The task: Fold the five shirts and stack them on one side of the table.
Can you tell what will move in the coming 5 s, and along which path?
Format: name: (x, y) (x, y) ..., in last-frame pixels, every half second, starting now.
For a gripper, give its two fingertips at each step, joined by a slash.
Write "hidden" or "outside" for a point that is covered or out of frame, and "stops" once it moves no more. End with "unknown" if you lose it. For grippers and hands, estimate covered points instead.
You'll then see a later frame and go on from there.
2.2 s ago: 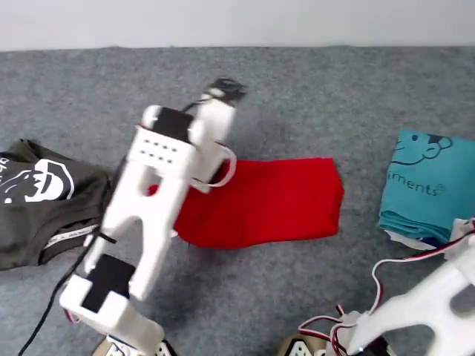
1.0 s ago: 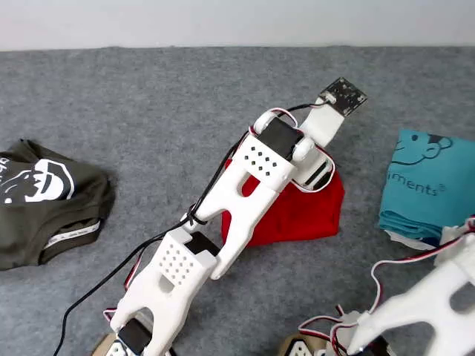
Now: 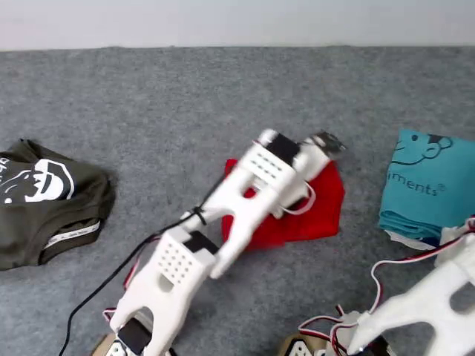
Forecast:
left gripper: (286, 211)/(281, 205) (315, 214)/(311, 208) (309, 204)/(304, 198) (331, 234)/(327, 228) (330, 231)/(327, 225) (331, 239)/(328, 233) (277, 223)/(273, 218) (186, 191)/(181, 187) (119, 171)/(113, 168) (113, 171)/(107, 168) (113, 173)/(107, 170)

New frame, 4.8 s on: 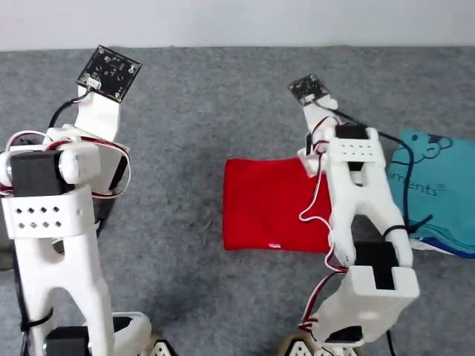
red shirt: (282, 204) (283, 203) (284, 202) (284, 202) (285, 200) (285, 195) (285, 191) (285, 191) (285, 191) (286, 190) (289, 190)
left gripper: (113, 171)/(107, 168) (113, 176)/(107, 173) (113, 181)/(107, 178) stops
right gripper: (324, 178)/(336, 172) (319, 180)/(341, 176) (315, 182)/(346, 179) (307, 206)/(345, 202) (314, 200)/(346, 188) (317, 179)/(344, 169) (314, 164)/(341, 157) (293, 170)/(330, 176) (285, 185)/(327, 199) (294, 193)/(325, 204) (310, 193)/(321, 195)

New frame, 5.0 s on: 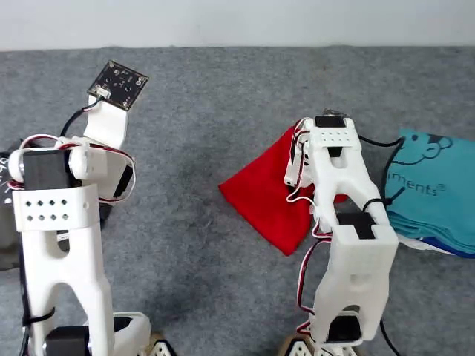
red shirt: (288, 189) (335, 173) (392, 158) (417, 160) (431, 161) (439, 175) (440, 189) stops
left gripper: (113, 181)/(107, 178) (113, 181)/(107, 178) (113, 181)/(107, 178) (113, 181)/(107, 178) (113, 181)/(107, 178) (114, 183)/(108, 180) (114, 185)/(108, 182) (114, 185)/(108, 182) (114, 185)/(108, 182) (113, 188)/(106, 185) (94, 204)/(83, 201)
right gripper: (310, 193)/(320, 195) (349, 168)/(359, 168) (403, 156)/(413, 156) (431, 158)/(441, 159) (451, 161)/(461, 162) (464, 172)/(473, 173) (461, 178)/(472, 180) (453, 171)/(467, 174) (444, 165)/(462, 169) (439, 163)/(459, 169) (426, 171)/(446, 174)

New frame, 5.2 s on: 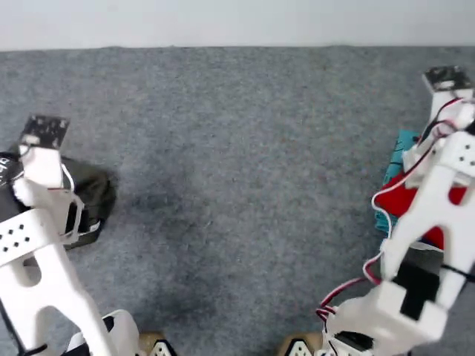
dark olive printed shirt: (47, 204) (47, 204) (47, 204) (68, 194) (120, 168) (172, 180) (174, 192) (161, 197) stops
left gripper: (79, 217)/(65, 214) (105, 226)/(82, 217) (118, 218)/(88, 206) (125, 187)/(118, 184) (183, 147)/(177, 144) (206, 183)/(201, 178) (148, 220)/(140, 214) (123, 241)/(112, 232) (158, 249)/(144, 237) (181, 265)/(164, 247) (201, 283)/(183, 259)
right gripper: (416, 176)/(435, 177) (389, 228)/(407, 228) (385, 244)/(402, 243) (388, 252)/(405, 252) (398, 260)/(414, 261) (395, 263)/(411, 264) (392, 263)/(408, 263) (388, 262)/(405, 261) (385, 261)/(401, 259) stops

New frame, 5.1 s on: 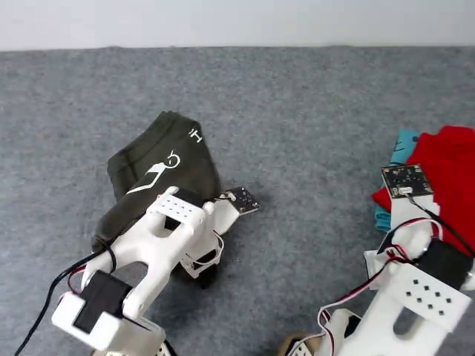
dark olive printed shirt: (160, 197) (159, 196) (155, 190) (145, 193) (127, 210) (125, 215) (126, 215) (127, 214) (130, 208) (148, 166) (122, 159)
left gripper: (206, 286)/(186, 262) (189, 251)/(184, 245) (166, 178)/(160, 173) (119, 139)/(112, 135) (59, 202)/(53, 198) (59, 219)/(53, 216) (60, 226)/(54, 223) (62, 228)/(56, 225) (61, 220)/(55, 217) (56, 143)/(49, 139) (40, 100)/(33, 96)
right gripper: (384, 261)/(401, 259) (384, 261)/(401, 259) (379, 260)/(396, 257) (341, 249)/(357, 244) (262, 222)/(278, 211) (214, 203)/(227, 190) (195, 186)/(205, 175) (196, 171)/(203, 165) (209, 139)/(215, 134) (260, 89)/(266, 83) (331, 73)/(338, 68)

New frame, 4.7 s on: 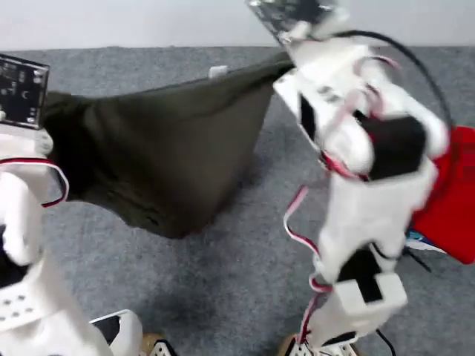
dark olive printed shirt: (160, 145) (96, 169) (33, 193) (165, 202) (165, 230) (162, 239) (162, 239) (162, 239) (182, 220) (189, 222) (190, 223)
left gripper: (52, 105)/(45, 102) (33, 96)/(25, 92) (13, 88)/(4, 83) (79, 93)/(72, 88) (129, 185)/(123, 180) (113, 217)/(108, 211) (113, 217)/(108, 211) (113, 217)/(108, 211) (108, 209)/(103, 204) (138, 211)/(133, 205) (139, 213)/(134, 208)
right gripper: (286, 68)/(292, 62) (361, 76)/(369, 71) (436, 85)/(445, 80) (368, 166)/(379, 159) (261, 214)/(275, 203) (208, 214)/(222, 200) (197, 210)/(207, 200) (186, 206)/(192, 200) (224, 183)/(232, 178) (222, 182)/(236, 174) (231, 196)/(243, 187)

